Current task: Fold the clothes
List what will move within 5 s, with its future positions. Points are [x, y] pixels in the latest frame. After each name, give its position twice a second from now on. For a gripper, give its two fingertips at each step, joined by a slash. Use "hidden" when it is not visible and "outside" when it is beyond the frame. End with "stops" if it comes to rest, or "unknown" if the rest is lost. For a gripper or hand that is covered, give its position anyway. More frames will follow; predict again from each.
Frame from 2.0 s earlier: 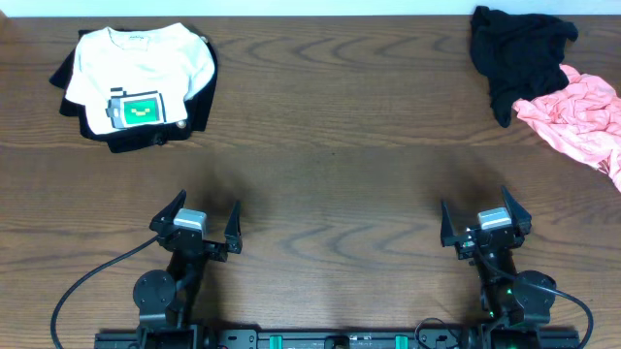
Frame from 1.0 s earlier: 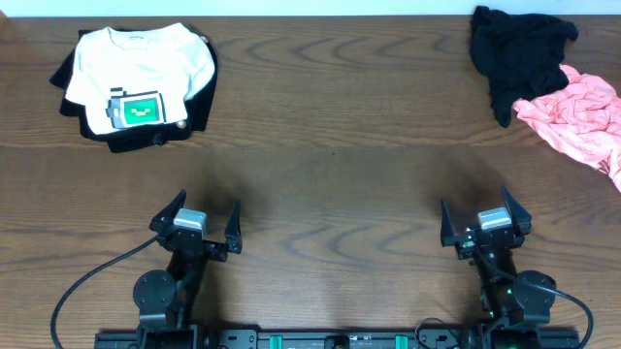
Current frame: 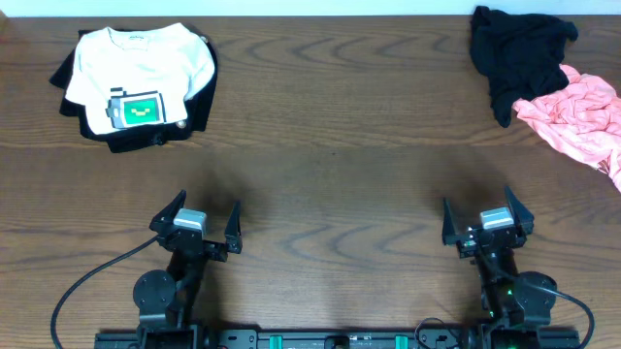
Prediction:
pink t-shirt: [580, 118] [580, 118] [580, 118] [580, 118] [580, 118] [580, 118] [580, 118] [581, 116] [587, 107] [562, 103] [412, 125]
robot's left gripper: [189, 190]/[239, 202] [202, 188]/[249, 205] [199, 120]/[247, 130] [240, 93]/[275, 96] [297, 104]/[341, 119] [308, 109]/[352, 127] [311, 116]/[354, 135] [313, 122]/[354, 140] [314, 121]/[355, 139] [298, 96]/[345, 112] [263, 99]/[316, 116]
robot's right gripper: [445, 198]/[501, 186] [439, 194]/[498, 173] [446, 100]/[505, 69] [425, 72]/[468, 54] [495, 75]/[546, 85] [568, 123]/[604, 150] [574, 112]/[606, 138] [565, 127]/[583, 141] [577, 129]/[577, 129] outside outside

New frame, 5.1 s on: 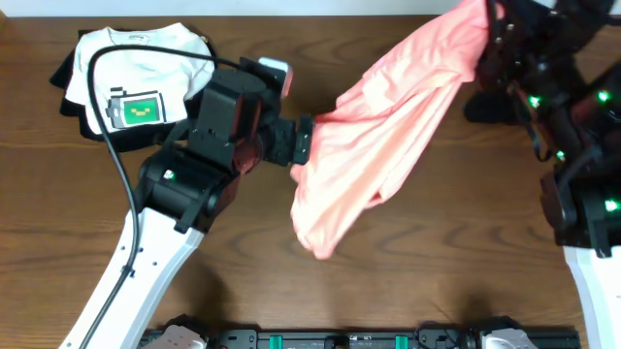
pink t-shirt: [382, 130] [427, 107] [345, 111] [342, 111] [342, 111] [336, 107] [302, 112] [266, 124] [273, 112] [266, 103] [264, 102]
robot's left gripper: [260, 106]/[313, 123] [251, 109]/[304, 127] [257, 117]/[308, 137] [289, 110]/[332, 141] [310, 97]/[347, 128] [309, 98]/[310, 99] [246, 57]/[247, 57] [245, 52]/[246, 52] [244, 42]/[245, 43] [234, 31]/[236, 32] [234, 31]/[236, 31]
robot's right gripper: outside [389, 17]/[389, 17] [345, 31]/[345, 31] [346, 31]/[346, 31] [344, 32]/[344, 32] [351, 34]/[351, 34] [388, 54]/[406, 45] [368, 104]/[390, 96] [324, 135]/[340, 127] [303, 154]/[317, 144] [289, 150]/[291, 148]

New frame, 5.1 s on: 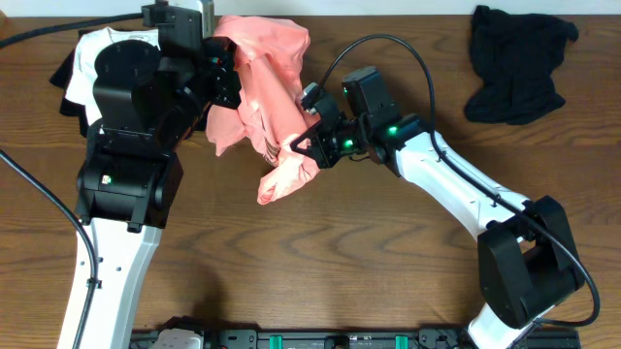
pink t-shirt: [264, 102] [291, 87] [317, 85] [311, 108] [288, 116] [267, 122] [254, 125] [248, 126] [258, 118] [287, 89] [320, 52]
robot's left gripper: [234, 31]/[236, 31] [229, 33]/[231, 34] [219, 48]/[221, 48] [214, 54]/[215, 55] [213, 54]/[214, 54] [202, 53]/[204, 53] [202, 53]/[204, 53] [202, 54]/[204, 54] [202, 54]/[204, 55] [183, 35]/[184, 35] outside
robot's right gripper: [294, 146]/[294, 146] [385, 68]/[385, 68] [431, 38]/[431, 38] [425, 82]/[428, 81] [393, 106]/[396, 105] [374, 118]/[386, 110] [335, 132]/[346, 114] [313, 141]/[321, 126] [328, 113]/[328, 113] [414, 21]/[414, 21] [476, 2]/[476, 2]

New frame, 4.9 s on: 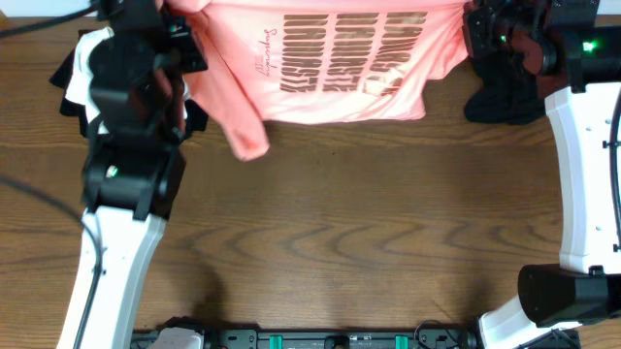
pink t-shirt: [316, 60] [329, 29] [336, 41] [338, 92] [341, 142] [341, 158] stops
robot's left gripper: outside outside [218, 12]/[219, 12] [244, 112]/[245, 112] [252, 177]/[254, 177] [239, 190]/[265, 190] [250, 178]/[275, 181] [252, 172]/[275, 175] stops
robot's right gripper: [469, 8]/[469, 8] outside [475, 2]/[475, 2] [453, 89]/[453, 89] [448, 139]/[454, 139] [443, 143]/[461, 141] [400, 115]/[416, 108] [346, 142]/[363, 129] [338, 155]/[352, 146] [348, 148]/[349, 147] [354, 134]/[362, 131]

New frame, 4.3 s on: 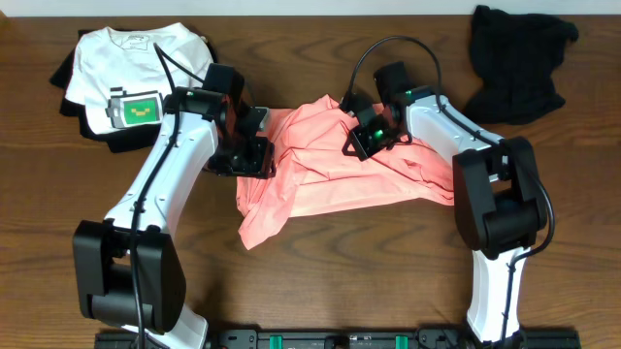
robot's left gripper: [251, 170]/[274, 173] [251, 169]/[274, 172] [252, 168]/[275, 171] [252, 168]/[275, 171] [251, 169]/[274, 172] [253, 185]/[276, 186] [290, 211]/[311, 215] [281, 211]/[303, 218] [285, 209]/[305, 219] [300, 212]/[313, 223] [306, 219]/[306, 220]
robot's right gripper: [345, 151]/[345, 151] [353, 131]/[360, 128] [353, 138]/[364, 133] [353, 153]/[355, 152] [362, 150]/[362, 150] [414, 120]/[414, 120] stops

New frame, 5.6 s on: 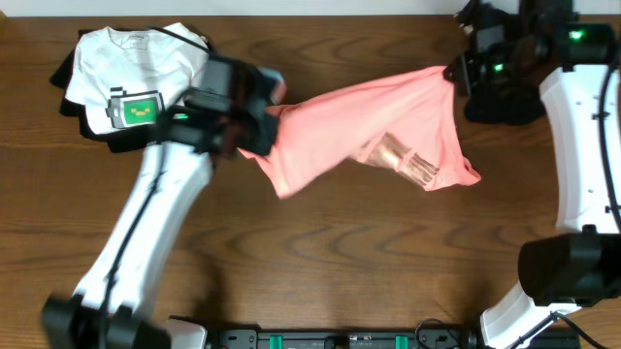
pink t-shirt: [369, 128] [369, 99] [415, 95] [460, 121] [453, 118] [432, 118] stops
robot's left gripper: [272, 125]/[273, 125] [234, 75]/[235, 75] [149, 31]/[151, 31] [212, 54]/[214, 54] [283, 86]/[284, 87] [335, 101]/[345, 112] [373, 98]/[388, 110] [388, 94]/[409, 105] [406, 80]/[428, 93] [402, 86]/[423, 97] [393, 95]/[413, 105]
robot's right gripper: [446, 73]/[446, 73] [467, 40]/[467, 40] [514, 9]/[514, 9] [528, 6]/[528, 6] outside outside outside outside [463, 1]/[463, 1] stops

